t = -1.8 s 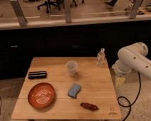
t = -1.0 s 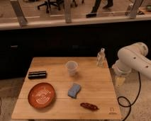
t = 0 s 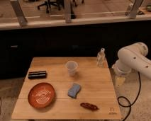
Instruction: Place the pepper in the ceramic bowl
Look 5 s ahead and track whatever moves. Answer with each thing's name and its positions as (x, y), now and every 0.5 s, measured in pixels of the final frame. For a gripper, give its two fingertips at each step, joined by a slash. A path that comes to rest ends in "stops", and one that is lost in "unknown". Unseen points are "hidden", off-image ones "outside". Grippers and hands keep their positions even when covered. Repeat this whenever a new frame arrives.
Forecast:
dark red pepper: (89, 106) (89, 106) (89, 106) (89, 106) (89, 106) (89, 106) (89, 106) (89, 106) (89, 106) (89, 106) (87, 103)
robot's right gripper: (116, 87)/(112, 70) (115, 88)/(110, 71) (108, 90)/(103, 73) (103, 95)/(97, 79) (102, 101)/(94, 84) (99, 106)/(91, 90) (97, 110)/(89, 94) (96, 113)/(89, 96) (95, 114)/(88, 97) (93, 113)/(87, 98) (90, 107)/(88, 103)

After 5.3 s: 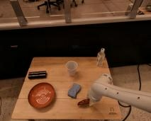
dark red pepper: (86, 102) (82, 99) (75, 97) (67, 96) (61, 94) (55, 94) (50, 93) (47, 93) (44, 94) (42, 94) (40, 95)
robot's right gripper: (88, 102)/(88, 101) (84, 99)/(84, 98) (78, 97)/(78, 96) (72, 96)/(71, 95) (65, 94)/(64, 93) (58, 92)/(57, 91) (53, 90)/(52, 90) (49, 91)/(48, 90) (46, 92)/(46, 91) (44, 92)/(43, 91) (43, 92)/(41, 91)

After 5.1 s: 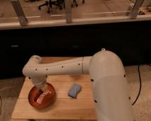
robot's right gripper: (43, 93)/(39, 91) (44, 94)/(36, 89) (46, 95)/(32, 88) (45, 95)/(30, 88) (45, 94)/(29, 89) (44, 94)/(29, 89) (44, 94)/(29, 89) (44, 94)/(29, 90) stops

